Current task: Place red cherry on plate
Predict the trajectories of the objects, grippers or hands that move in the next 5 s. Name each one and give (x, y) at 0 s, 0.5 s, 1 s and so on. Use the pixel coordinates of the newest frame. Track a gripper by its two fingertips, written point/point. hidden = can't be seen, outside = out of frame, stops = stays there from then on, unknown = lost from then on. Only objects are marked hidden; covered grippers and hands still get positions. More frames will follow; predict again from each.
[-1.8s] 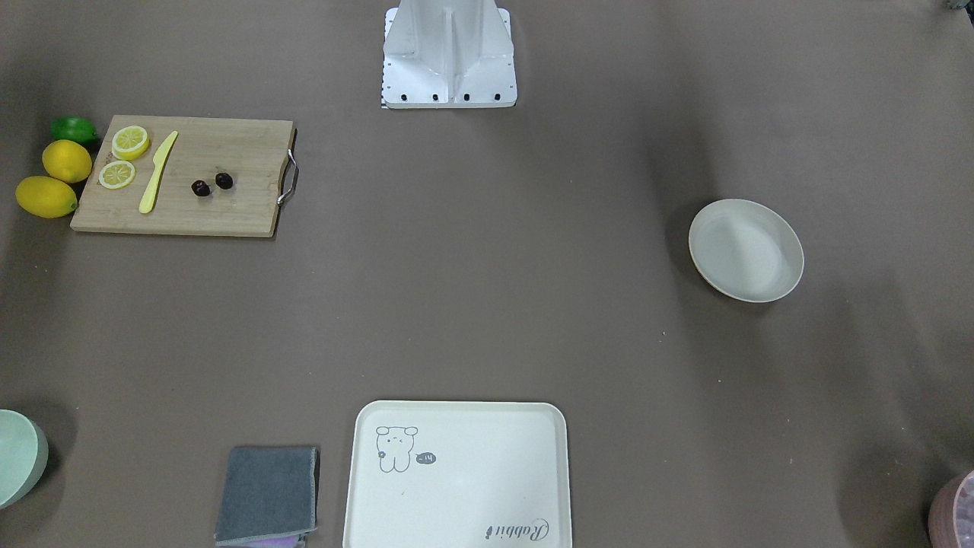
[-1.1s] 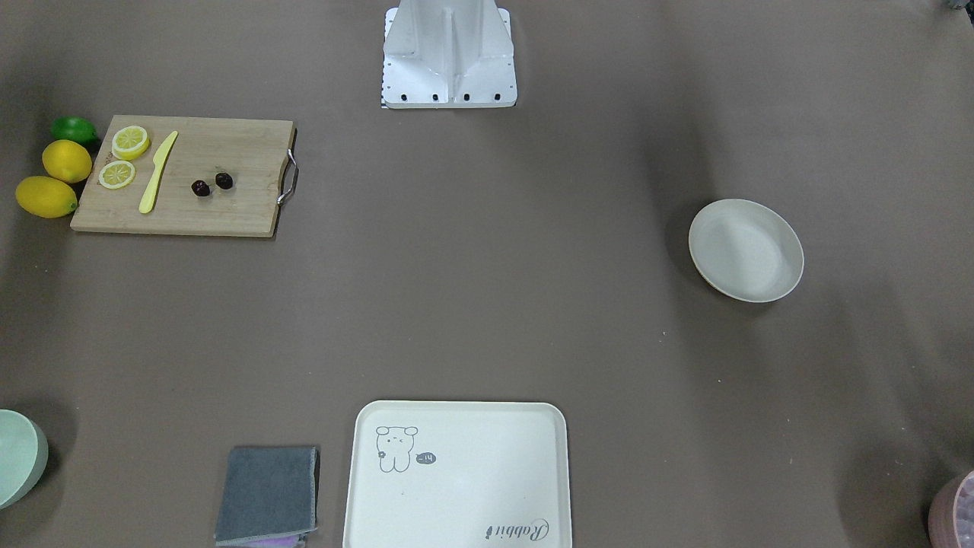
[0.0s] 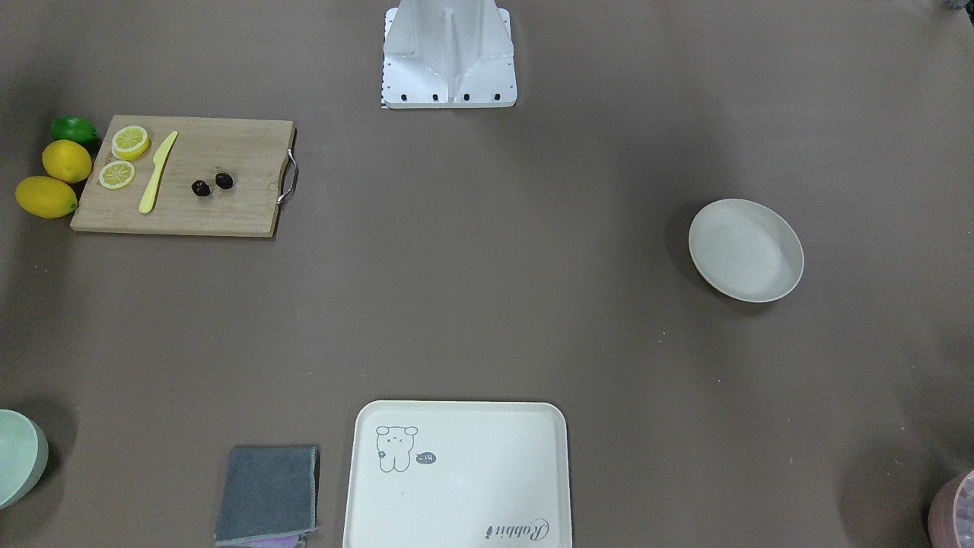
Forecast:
round white plate: (746, 250) (746, 250) (746, 250) (746, 250) (746, 250) (737, 263) (740, 268) (713, 260) (669, 249) (551, 229) (441, 212)
robot's left gripper: outside outside (945, 236)/(898, 237) (843, 266)/(802, 266) (804, 274)/(764, 272) (780, 273)/(772, 272) (786, 266)/(784, 266) (792, 248)/(790, 248) (729, 238)/(727, 238) (561, 217)/(558, 218) (493, 199)/(491, 199)

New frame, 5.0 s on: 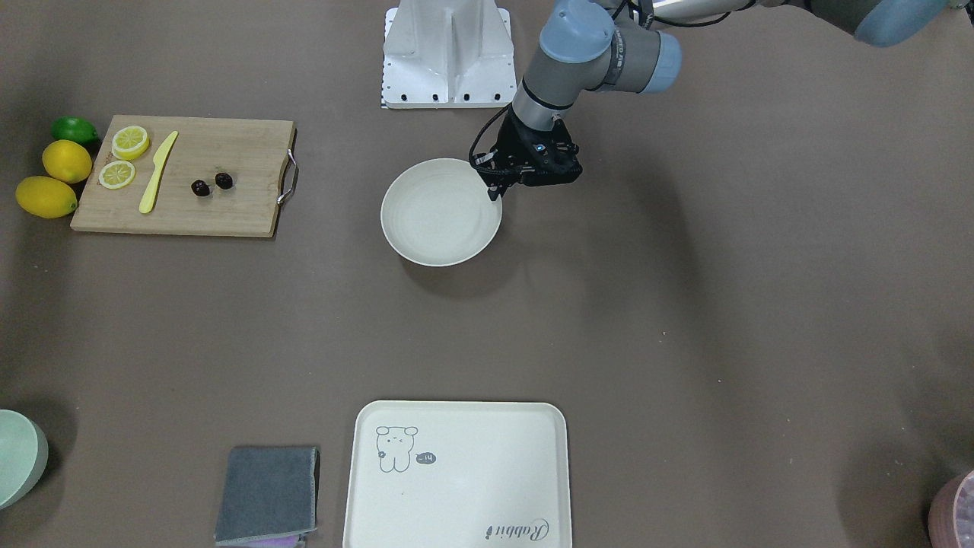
robot's left gripper: (495, 199)/(492, 199) (482, 201)/(478, 201) (563, 212)/(523, 216) (763, 235)/(717, 231) outside/(924, 220) outside outside outside outside stops
robot's right gripper: outside outside outside outside outside outside outside outside outside (19, 185)/outside (165, 202)/(109, 222)

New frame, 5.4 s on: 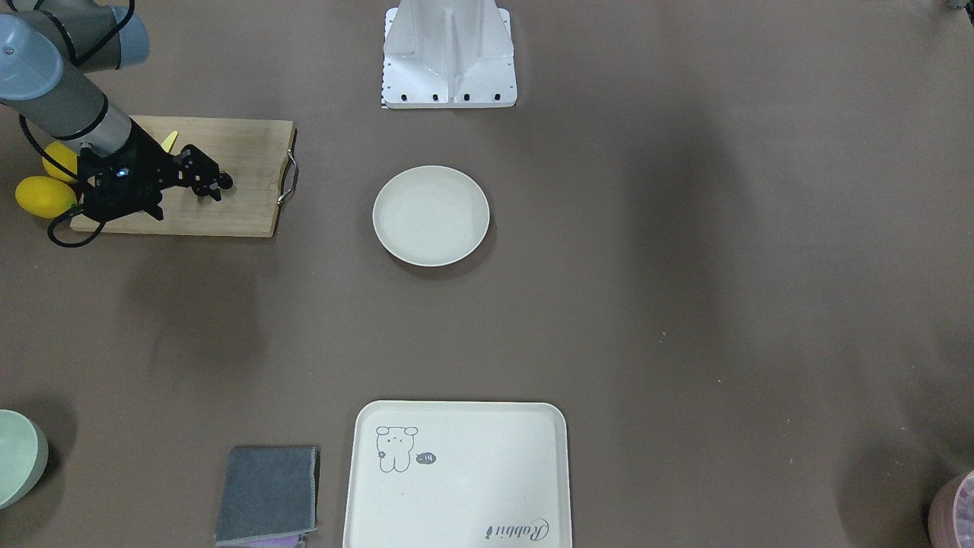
pair of dark red cherries: (213, 184) (213, 184) (213, 184) (213, 184) (213, 184) (213, 184) (213, 185) (216, 195) (263, 196) (336, 191) (409, 185)
robot's right gripper: (214, 200)/(160, 217) (218, 185)/(166, 200) (216, 182)/(164, 196) (205, 184)/(153, 197) (205, 186)/(155, 199) (210, 189)/(165, 199) (209, 191)/(178, 198) (205, 197)/(192, 201) (238, 212)/(224, 215) (341, 190)/(326, 194) (428, 182)/(415, 185)

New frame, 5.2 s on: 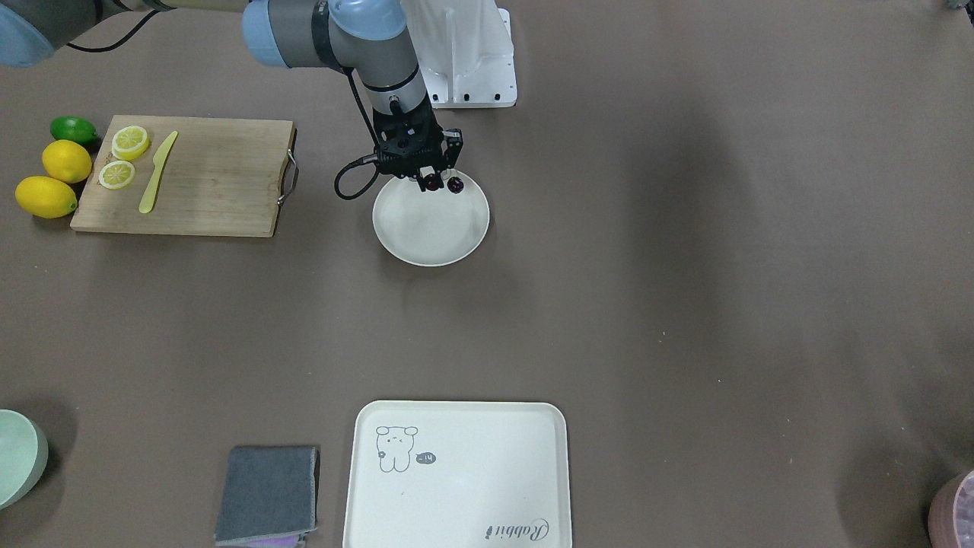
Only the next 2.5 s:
robot's right gripper: (438, 189)/(424, 192) (440, 195)/(401, 201) (325, 217)/(263, 222) (77, 233)/(2, 236) outside outside

